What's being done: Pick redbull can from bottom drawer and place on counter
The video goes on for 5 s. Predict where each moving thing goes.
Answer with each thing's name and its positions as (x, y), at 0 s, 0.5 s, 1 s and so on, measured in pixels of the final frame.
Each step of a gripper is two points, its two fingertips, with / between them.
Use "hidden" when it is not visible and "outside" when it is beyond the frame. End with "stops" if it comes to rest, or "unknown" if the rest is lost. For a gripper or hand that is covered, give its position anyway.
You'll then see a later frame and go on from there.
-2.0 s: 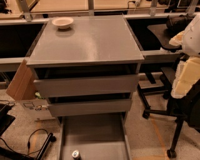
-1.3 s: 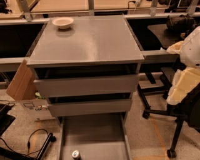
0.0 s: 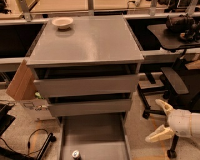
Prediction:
Red Bull can: (77, 157) (77, 157) (77, 157) (77, 157) (77, 157) (77, 157) (77, 157) (77, 157) (77, 157) (76, 156) (78, 152)
robot gripper: (147, 140)/(157, 101) (142, 140)/(151, 102) (126, 144)/(135, 108) (108, 150)/(115, 116) (99, 155)/(106, 124) (93, 158)/(99, 129) (85, 159)/(88, 131) (81, 159)/(82, 135) (79, 159)/(78, 138) (74, 159)/(73, 147) (73, 156)/(73, 147)

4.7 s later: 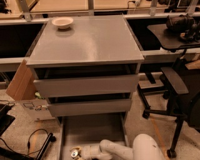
Red Bull can: (76, 156) (79, 150) (82, 145) (85, 130) (88, 114) (87, 110) (86, 108) (85, 94) (85, 69) (88, 50) (91, 31)
robot gripper: (72, 159)/(71, 150) (74, 153)/(74, 145) (75, 147)/(77, 139) (77, 130)/(80, 122) (79, 112)/(82, 106) (78, 109)/(82, 102) (76, 107)/(80, 100) (74, 91)/(79, 85) (73, 65)/(80, 60) (76, 45)/(83, 41) (78, 26)/(87, 21)

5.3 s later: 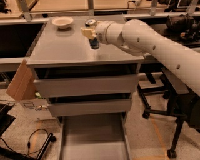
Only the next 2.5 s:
Red Bull can: (93, 34) (97, 38) (100, 40) stops
robot gripper: (81, 29)/(89, 24) (87, 33)/(95, 28) (91, 36)/(100, 32) (90, 36)/(100, 32) (87, 40)/(106, 31) (83, 43)/(111, 31)

